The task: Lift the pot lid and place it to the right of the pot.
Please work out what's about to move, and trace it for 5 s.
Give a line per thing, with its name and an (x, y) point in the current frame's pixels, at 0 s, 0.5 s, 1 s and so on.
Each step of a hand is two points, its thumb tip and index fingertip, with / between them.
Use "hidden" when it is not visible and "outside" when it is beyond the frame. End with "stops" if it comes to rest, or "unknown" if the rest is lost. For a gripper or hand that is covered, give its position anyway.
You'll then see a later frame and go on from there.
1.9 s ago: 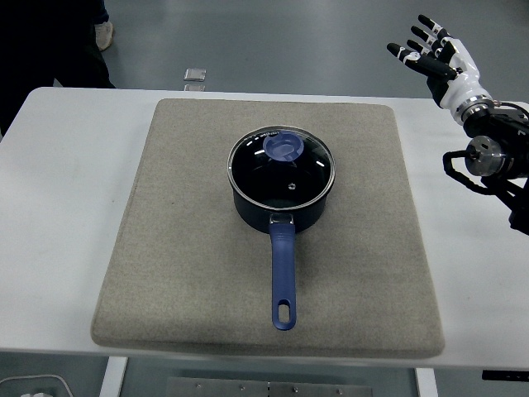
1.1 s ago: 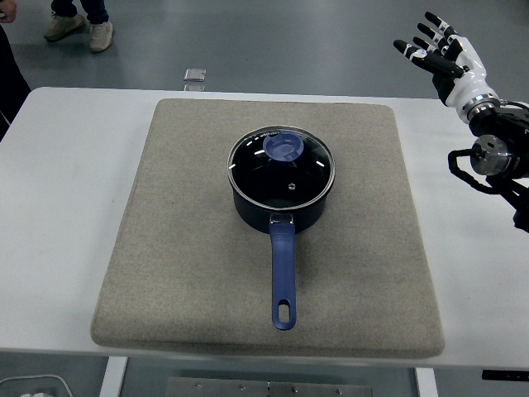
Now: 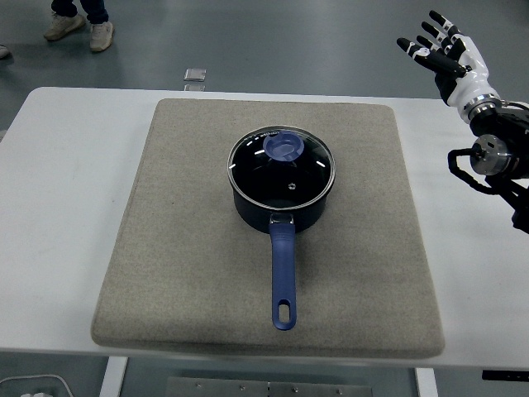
white and black robot hand: (398, 41)/(431, 13) (402, 53)/(433, 25) (413, 53)/(445, 24) (416, 61)/(438, 11) (403, 56)/(401, 4) (374, 96)/(341, 24) (365, 125)/(320, 60) (356, 136)/(306, 76) (345, 148)/(293, 90) (326, 159)/(270, 106) (305, 166)/(242, 121)

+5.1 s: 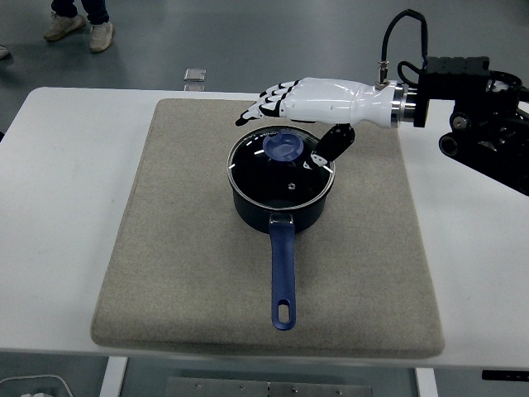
glass lid with blue knob: (281, 167) (281, 167) (281, 167) (281, 167) (280, 167) (270, 166) (271, 168) (275, 171) (276, 168) (277, 160) (295, 129)
white and black robot hand: (301, 168)/(236, 124) (313, 170)/(248, 133) (320, 163)/(257, 127) (304, 169)/(244, 133) (307, 168)/(247, 132) (298, 167)/(244, 137) (296, 169)/(247, 142) (293, 168)/(250, 146) (294, 165)/(250, 142) (295, 157)/(252, 136) (310, 126)/(270, 105)

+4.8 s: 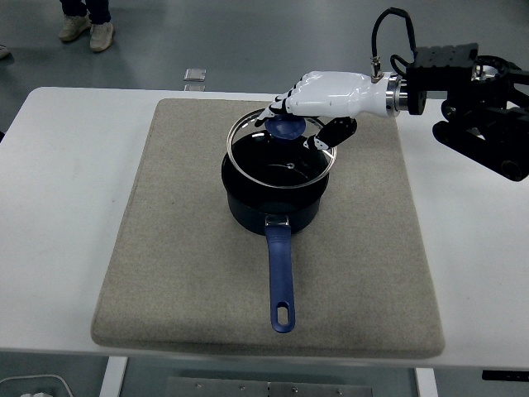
glass lid with blue knob: (282, 147) (317, 100) (358, 100) (387, 114) (393, 142) (390, 156) (392, 165) (393, 173) (388, 180) (382, 182) (379, 182)
white and black robot hand: (299, 145)/(255, 125) (328, 96)/(294, 74) (367, 96)/(337, 75) (394, 109)/(365, 90) (400, 136)/(369, 119) (398, 151)/(367, 134) (400, 160)/(369, 143) (402, 168)/(370, 151) (396, 175)/(365, 157) (391, 178)/(361, 159) (395, 182)/(360, 153)

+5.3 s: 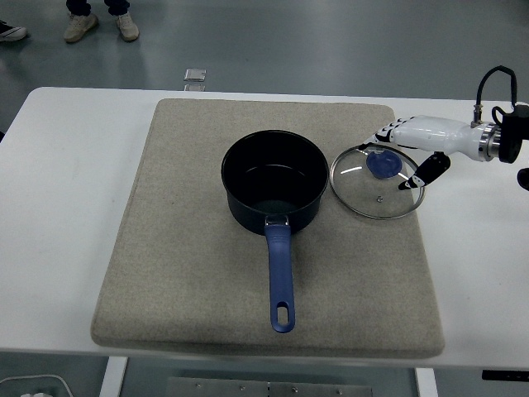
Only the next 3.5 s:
white and black robot hand: (399, 187)/(359, 148) (410, 148)/(369, 106) (368, 48)/(380, 1) (405, 0)/(430, 0) outside (412, 22)/(439, 0) (401, 27)/(430, 0) (420, 22)/(447, 0)

